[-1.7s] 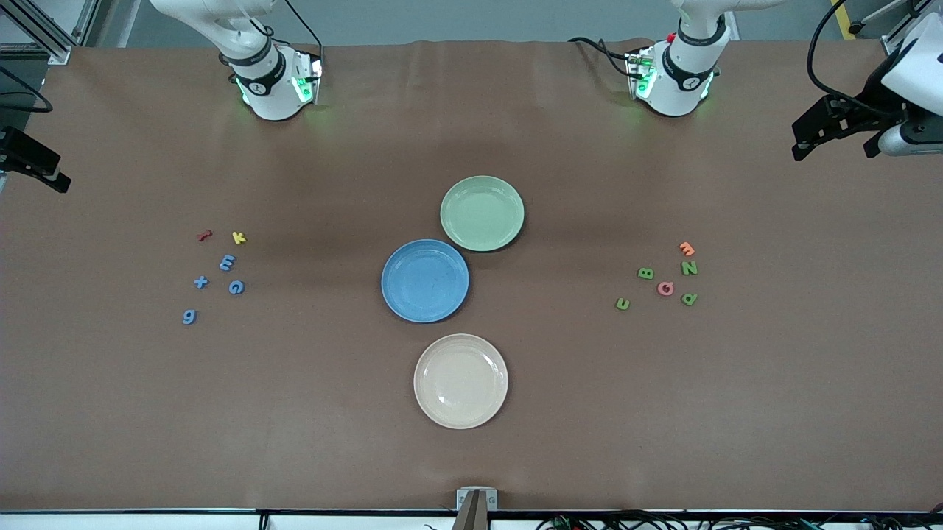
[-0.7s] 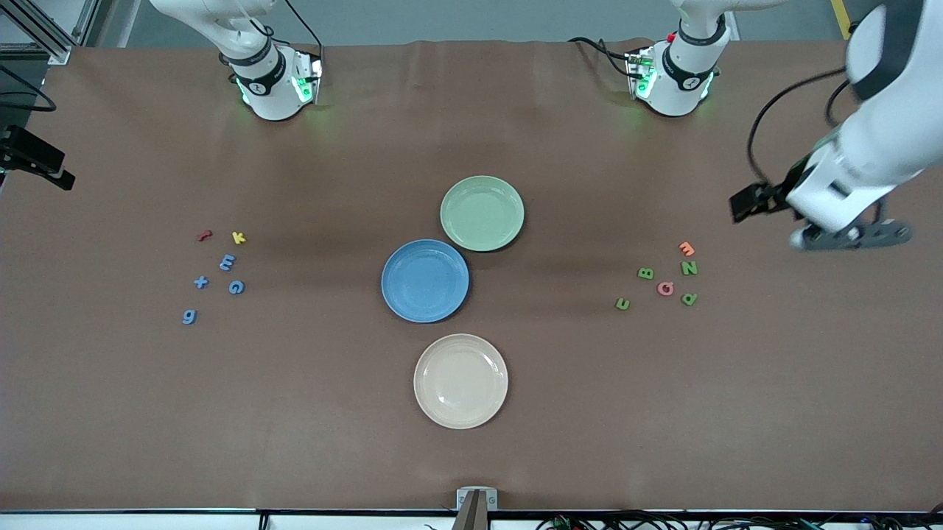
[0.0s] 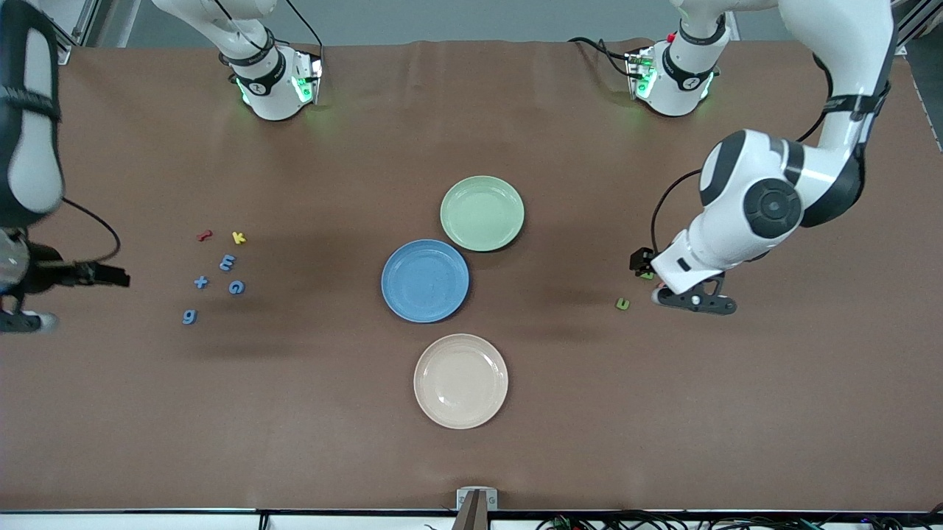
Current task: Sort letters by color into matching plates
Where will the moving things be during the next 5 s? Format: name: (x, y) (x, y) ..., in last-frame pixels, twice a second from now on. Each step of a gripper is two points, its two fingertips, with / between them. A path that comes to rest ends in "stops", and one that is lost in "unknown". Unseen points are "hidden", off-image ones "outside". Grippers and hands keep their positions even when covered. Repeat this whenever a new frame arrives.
blue lowercase letter g: (189, 317) (189, 317) (189, 317) (189, 317) (189, 317) hidden (187, 315) (223, 300) (267, 282) (312, 264) (383, 261)
robot's left gripper: (638, 273)/(679, 280) (621, 290)/(653, 300) (609, 295)/(636, 305) (612, 297)/(635, 306) (612, 300)/(632, 308) (615, 306)/(628, 310) (620, 301)/(631, 306) (563, 264)/(575, 265) (511, 225)/(522, 223) (483, 197)/(494, 194) (482, 215)/(511, 206)
robot's right gripper: (77, 282)/(127, 282) (127, 321)/(170, 319) (154, 318)/(193, 314) (163, 319)/(200, 316) (171, 322)/(203, 319) (177, 323)/(194, 322) (179, 323)/(190, 322) (186, 314)/(196, 313) (202, 291)/(213, 290) (299, 266)/(311, 266) (380, 264)/(391, 266)

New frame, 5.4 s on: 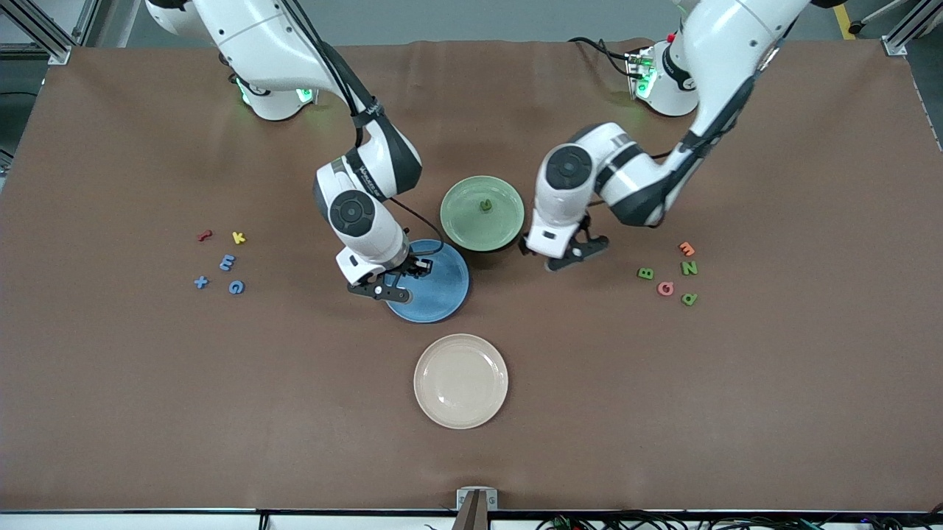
robot's left gripper: (533, 251)/(569, 236) (609, 279)/(639, 254) (641, 286)/(658, 255) (654, 290)/(663, 265) (646, 291)/(654, 266) (651, 289)/(658, 264) (650, 289)/(656, 264) (649, 288)/(654, 264) (644, 285)/(649, 264) (642, 282)/(645, 266) (641, 282)/(643, 272)
robot's right gripper: (406, 272)/(416, 274) (420, 268)/(430, 270) (407, 266)/(438, 271) (350, 269)/(390, 276) (261, 292)/(301, 291) (191, 301)/(232, 296) (198, 296)/(237, 290) (209, 294)/(247, 288) (213, 294)/(248, 288) (226, 294)/(241, 292) (226, 294)/(240, 292)

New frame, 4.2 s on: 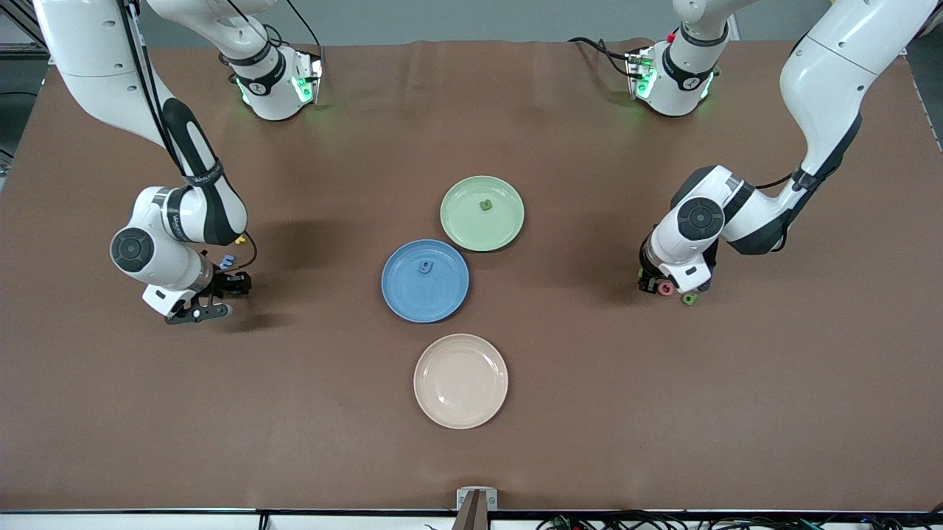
blue round letter G: hidden hidden hidden (257, 276) (335, 262) (399, 262) (435, 270) (442, 274) stops
green letter B: (645, 272) hidden hidden hidden (522, 219) hidden hidden hidden hidden hidden (485, 206)
robot's left gripper: (642, 283)/(646, 264) (642, 279)/(644, 269) (630, 282)/(633, 272) (585, 262)/(590, 252) (514, 218)/(521, 211) (490, 216)/(497, 210) (478, 211)/(486, 204) (478, 206)/(486, 200) (471, 211)/(493, 195) (486, 222)/(513, 198) (529, 239)/(558, 213)
robot's right gripper: (221, 294)/(245, 290) (226, 294)/(240, 292) (227, 292)/(241, 290) (244, 284)/(258, 281) (318, 268)/(332, 268) (384, 265)/(398, 267) (423, 274)/(437, 277) (428, 280)/(441, 282) (430, 276)/(449, 279) (412, 272)/(450, 279) (333, 277)/(373, 282)

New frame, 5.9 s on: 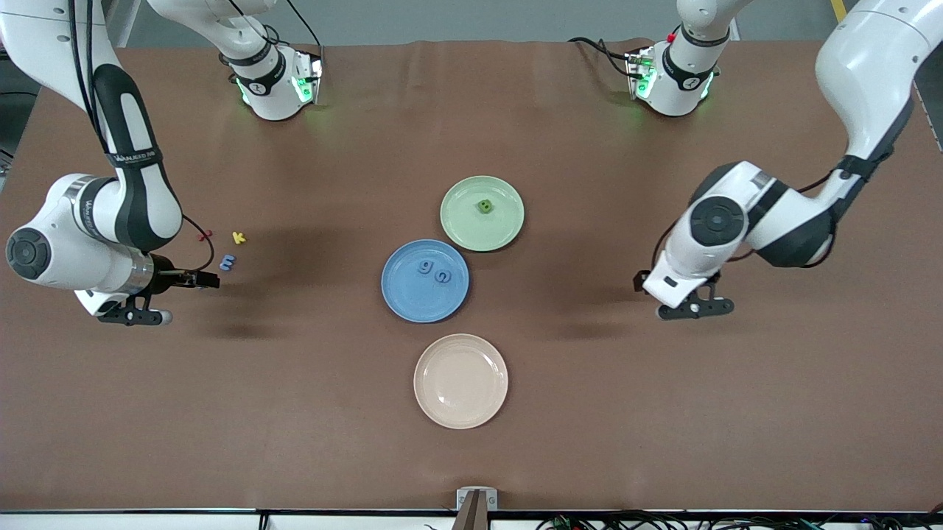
blue letter E: (227, 262) (227, 262) (227, 262) (227, 262) (227, 262) (227, 262) (227, 262) (231, 266) (269, 270) (327, 274) (400, 282)
robot's left gripper: (647, 291)/(691, 286) (682, 306)/(722, 319) (696, 300)/(728, 320) (688, 297)/(716, 315) (682, 293)/(708, 308) (682, 292)/(706, 306) (680, 292)/(703, 306) (680, 293)/(702, 306) (683, 295)/(703, 307) (688, 300)/(698, 306) (682, 302)/(693, 308)
robot's right gripper: (179, 282)/(217, 283) (189, 267)/(224, 272) (197, 262)/(230, 268) (206, 261)/(234, 267) (210, 264)/(235, 269) (218, 266)/(231, 269) (220, 267)/(230, 269) (227, 266)/(237, 267) (242, 281)/(252, 282) (316, 274)/(327, 277) (388, 278)/(398, 282)

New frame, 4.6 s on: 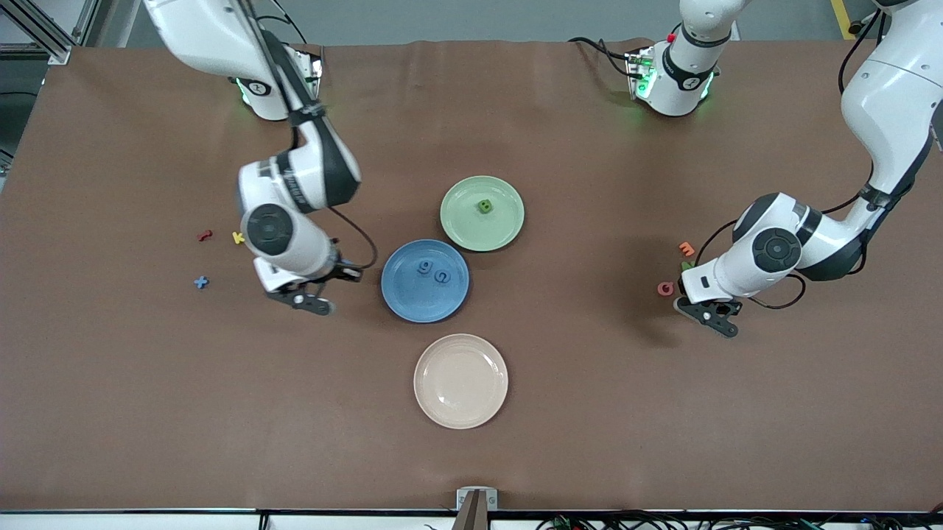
blue letter E: (351, 274) (404, 283) stops
robot's left gripper: (689, 301)/(700, 307) (678, 300)/(689, 306) (623, 280)/(635, 284) (546, 244)/(558, 245) (498, 206)/(509, 205) (482, 197)/(493, 197) (481, 200)/(492, 199) (480, 206)/(491, 204) (478, 205)/(493, 203) (474, 216)/(510, 210) (557, 270)/(597, 264)
robot's right gripper: (333, 273)/(343, 276) (390, 282)/(400, 286) (394, 288)/(404, 292) (386, 282)/(416, 291) (343, 273)/(383, 284) (241, 290)/(283, 296) (147, 306)/(189, 304) (157, 301)/(195, 294) (168, 303)/(203, 284) (180, 295)/(211, 272) (185, 293)/(210, 273)

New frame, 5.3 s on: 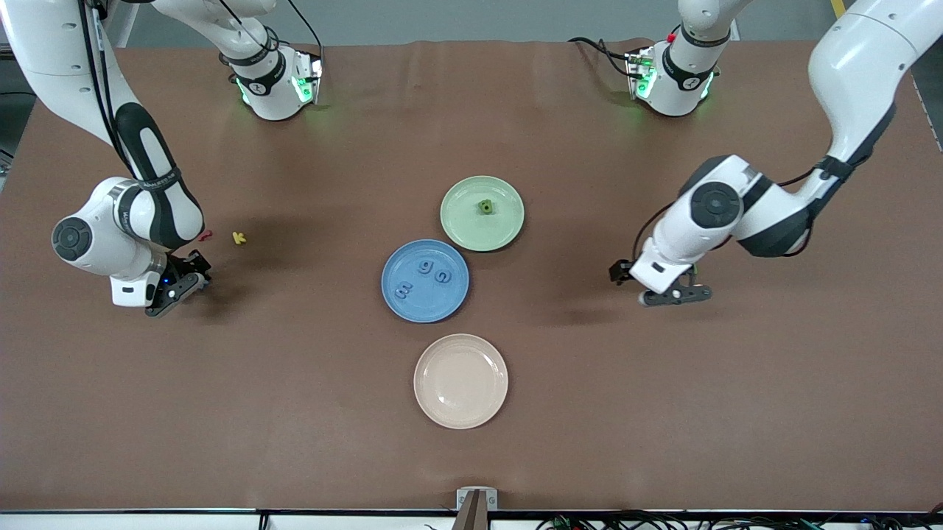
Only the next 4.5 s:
blue letter x: (200, 281) (200, 281) (211, 284) (283, 277) (358, 270) (397, 278) (421, 293) (427, 305) stops
green letter N: hidden (690, 268) (690, 268) (690, 268) (690, 268) (686, 267) (680, 265) hidden hidden (488, 197)
robot's left gripper: (619, 282)/(659, 278) (682, 270)/(719, 266) (688, 267)/(718, 265) (679, 268)/(706, 266) (681, 268)/(705, 267) (682, 269)/(695, 268) (677, 270)/(691, 270) (649, 257)/(663, 256) (568, 228)/(582, 225) (511, 201)/(524, 197)
robot's right gripper: (190, 290)/(207, 277) (194, 288)/(203, 281) (204, 288)/(214, 282) (249, 289)/(260, 286) (340, 275)/(351, 275) (405, 278)/(416, 281) (412, 295)/(422, 298) (416, 300)/(426, 303) (405, 294)/(440, 304) (362, 240)/(406, 251)

